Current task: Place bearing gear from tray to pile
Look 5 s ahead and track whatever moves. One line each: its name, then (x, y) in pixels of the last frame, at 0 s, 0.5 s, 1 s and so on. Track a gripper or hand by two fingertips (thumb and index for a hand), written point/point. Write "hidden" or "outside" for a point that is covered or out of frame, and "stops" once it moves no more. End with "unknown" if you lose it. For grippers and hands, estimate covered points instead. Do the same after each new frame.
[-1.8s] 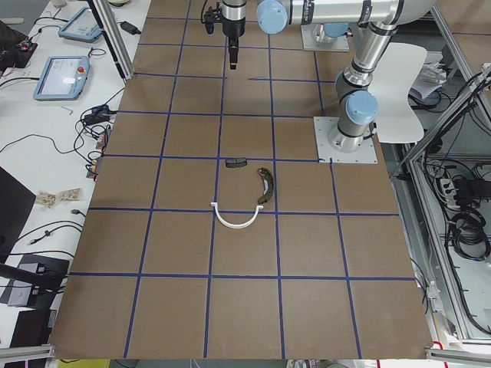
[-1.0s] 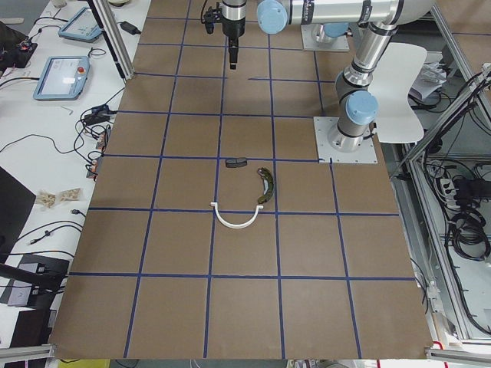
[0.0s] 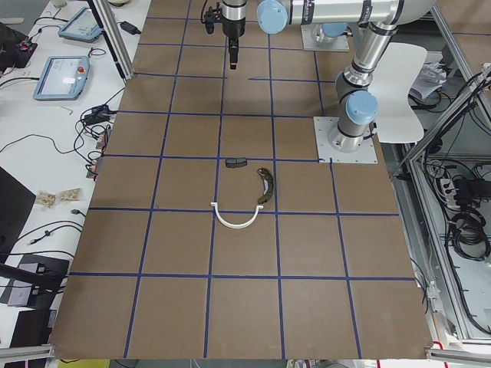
hand on the left: outside outside outside (10, 39)/(8, 47) (10, 40)/(9, 47) (10, 40)/(10, 47) (9, 40)/(9, 47) (10, 39)/(10, 45) (19, 33)/(24, 34) (27, 28)/(34, 25) (27, 29)/(34, 25)

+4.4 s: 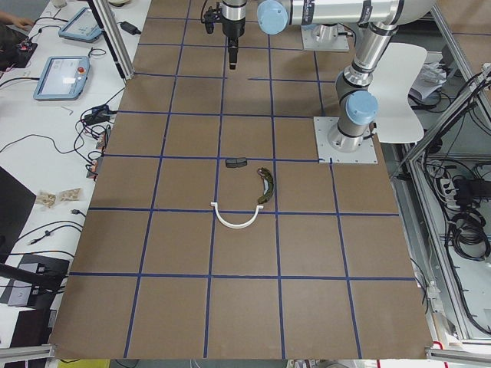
robot's left gripper: (232, 70)/(232, 54) (232, 69)/(232, 54) (232, 69)/(232, 54) (232, 70)/(232, 55) (233, 70)/(233, 55) (230, 72)/(230, 57) (224, 70)/(224, 54) (226, 61)/(226, 45) (232, 65)/(230, 51) (232, 74)/(231, 62) (229, 78)/(229, 67)
robot's right gripper: outside outside (244, 20)/(245, 18) (236, 54)/(238, 53) (232, 72)/(235, 71) (221, 46)/(229, 39) (223, 10)/outside outside outside outside outside

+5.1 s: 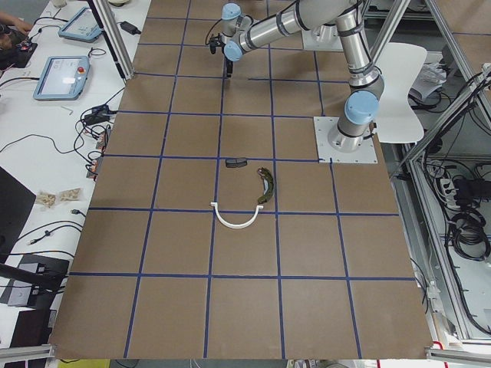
small black bearing gear: (229, 74) (229, 74) (220, 88) (211, 103) (214, 131) (221, 165) (224, 181) stops
small black bearing gear: hidden hidden hidden hidden hidden (236, 64) (235, 67) (234, 72) stops
robot's left gripper: (229, 78)/(228, 68) (230, 77)/(229, 72) (226, 75)/(226, 72) (213, 96)/(213, 93) (207, 141)/(208, 137) (222, 175)/(223, 171) (223, 179)/(224, 174) (217, 174)/(221, 158) (215, 151)/(219, 135) (218, 107)/(218, 93) (230, 79)/(226, 66)
robot's right gripper: outside outside outside outside (254, 13)/(255, 12) (240, 50)/(243, 49) (233, 73)/(236, 73) (228, 71)/(235, 69) (221, 36)/(228, 28) outside outside

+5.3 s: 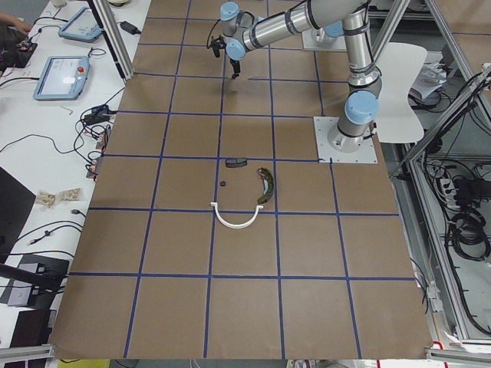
small black bearing gear: (233, 76) (233, 76) (233, 76) (230, 78) (225, 83) (223, 96) (225, 125) (227, 154) (229, 174) (229, 178) (229, 179)
robot's left gripper: (237, 77)/(233, 65) (237, 79)/(233, 67) (236, 80)/(232, 70) (236, 79)/(234, 74) (232, 78)/(231, 75) (218, 97)/(218, 94) (217, 131)/(218, 127) (228, 155)/(228, 151) (231, 178)/(231, 174) (231, 182)/(231, 177) (224, 182)/(226, 165)

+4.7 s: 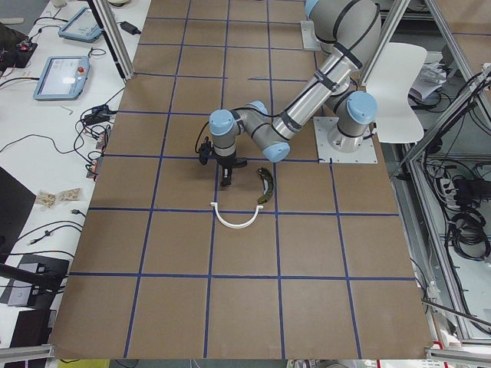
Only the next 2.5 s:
hand on the right: outside outside outside (475, 313)/(463, 315) (448, 269)/(444, 274) (421, 224)/(425, 232)
robot's left gripper: (229, 183)/(230, 174) (220, 175)/(222, 157) (211, 115)/(212, 99) (227, 67)/(226, 52) (229, 62)/(229, 48) (229, 62)/(230, 47)

